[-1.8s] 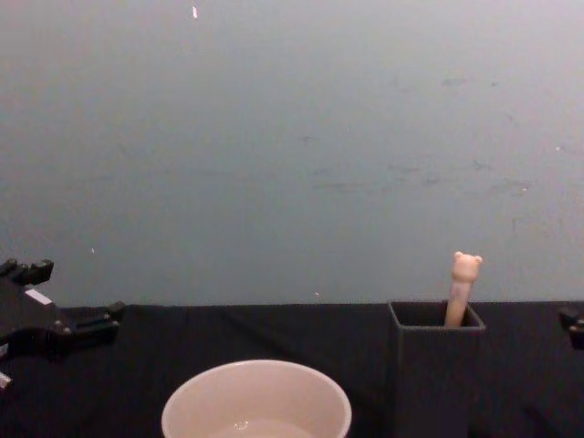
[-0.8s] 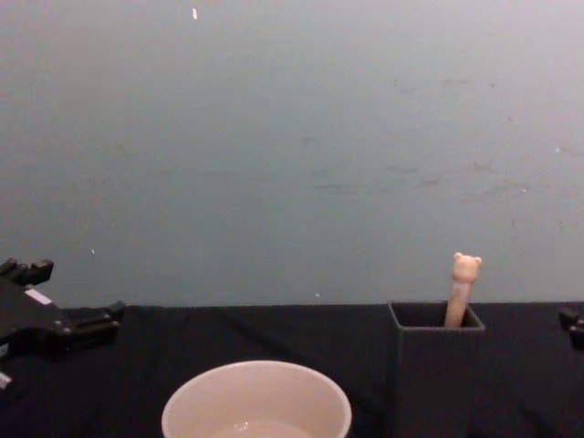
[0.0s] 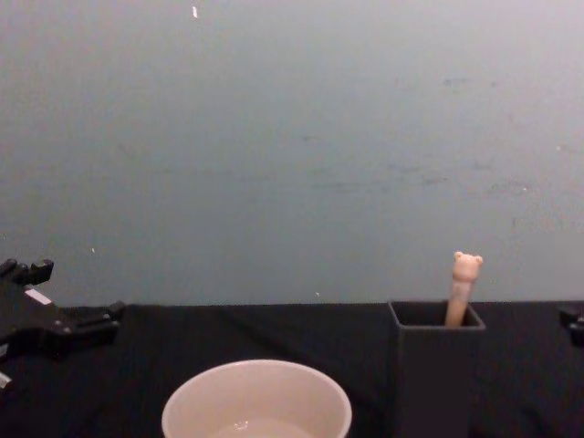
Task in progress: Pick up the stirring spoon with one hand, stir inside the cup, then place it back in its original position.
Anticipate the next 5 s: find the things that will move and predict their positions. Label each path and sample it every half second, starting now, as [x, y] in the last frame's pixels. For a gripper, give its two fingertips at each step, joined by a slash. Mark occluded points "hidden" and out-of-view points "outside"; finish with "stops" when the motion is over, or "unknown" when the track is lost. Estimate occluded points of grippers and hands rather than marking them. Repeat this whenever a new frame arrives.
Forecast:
robot's right gripper: [570, 316]/outside [545, 286]/outside [487, 299]/[530, 272] [446, 294]/[485, 269] [432, 291]/[472, 266] [433, 291]/[472, 266] [427, 292]/[467, 266] [422, 294]/[462, 267] [426, 289]/[456, 268] [437, 282]/[450, 274] [440, 281]/[449, 276]

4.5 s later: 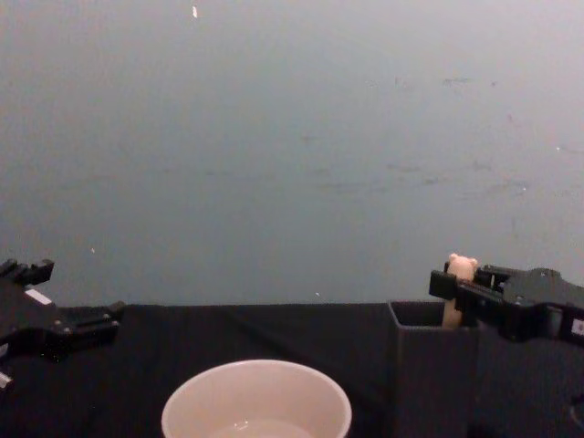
spoon with pink bear handle: [447, 345] [448, 346] [442, 279] [442, 205] [397, 174] [337, 186] [298, 236] [291, 280] [284, 325] [289, 351] [308, 354]
robot's right gripper: [437, 282]/[450, 274] [440, 281]/[449, 276] [428, 226]/[437, 220] [445, 125]/[453, 120] [410, 80]/[419, 75] [332, 105]/[340, 98] [284, 162]/[292, 154] [270, 236]/[277, 226] [266, 273]/[274, 262] [264, 278]/[272, 267] [300, 282]/[307, 271]

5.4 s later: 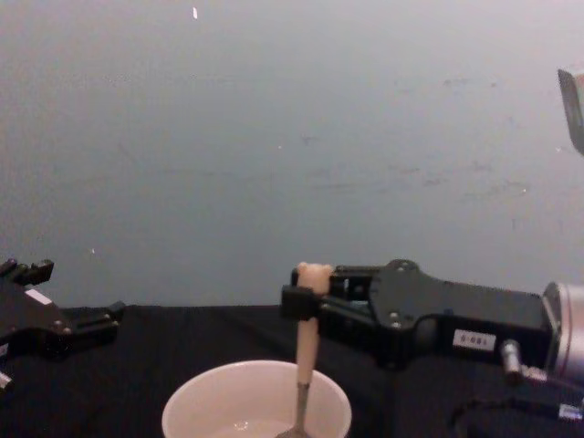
spoon with pink bear handle: [305, 371] [270, 368] [263, 360] [295, 359] [287, 376] [267, 381] [265, 361] [297, 352] [280, 378] [257, 371] [267, 352]
robot's right gripper: [290, 297]/[297, 285] [237, 307]/[245, 293] [244, 288]/[252, 276] [278, 287]/[286, 275] [288, 301]/[295, 289] [238, 312]/[246, 299] [245, 284]/[253, 272] [279, 283]/[287, 272] [279, 307]/[287, 295] [224, 303]/[232, 290] [248, 281]/[257, 270]

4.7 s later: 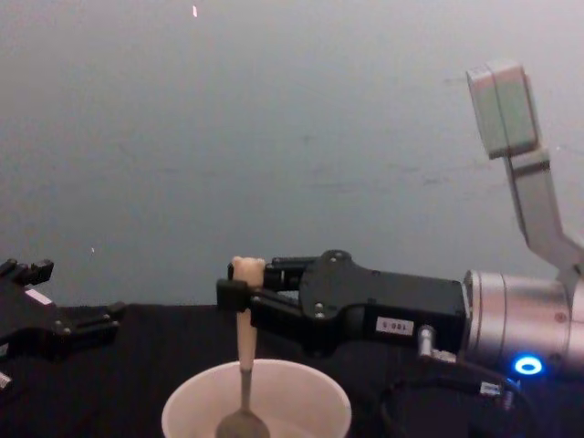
spoon with pink bear handle: [246, 360] [280, 347] [305, 365] [288, 393] [275, 370] [267, 348] [281, 325] [305, 216] [366, 161] [412, 174] [435, 198]
robot's right gripper: [225, 290]/[233, 278] [261, 279]/[269, 268] [288, 295]/[295, 284] [270, 321]/[278, 308] [226, 306]/[234, 293] [251, 281]/[260, 270] [264, 256]/[272, 246] [295, 141]/[304, 133] [359, 82]/[367, 75] [416, 96]/[423, 89] [429, 119]/[435, 112]

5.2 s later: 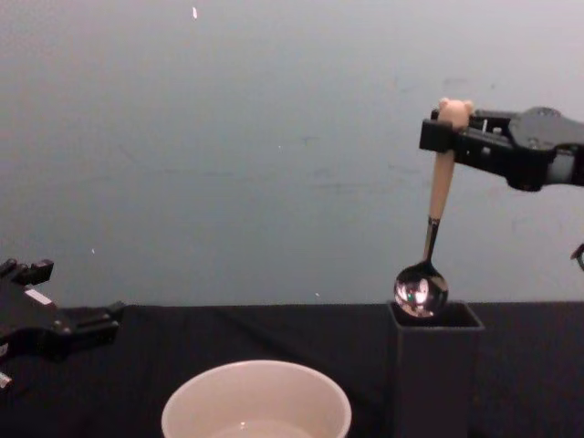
spoon with pink bear handle: [437, 210] [438, 241] [437, 277] [436, 313] [434, 349] [435, 353] [431, 350] stops
robot's right gripper: [428, 134]/[434, 126] [427, 164]/[433, 157] [430, 216]/[437, 210] [424, 256]/[432, 250] [420, 280]/[428, 274] [421, 288]/[429, 281] [411, 291]/[432, 273] [405, 297]/[440, 267] [413, 218]/[452, 192] [471, 188]/[525, 168] [469, 281]/[525, 261]

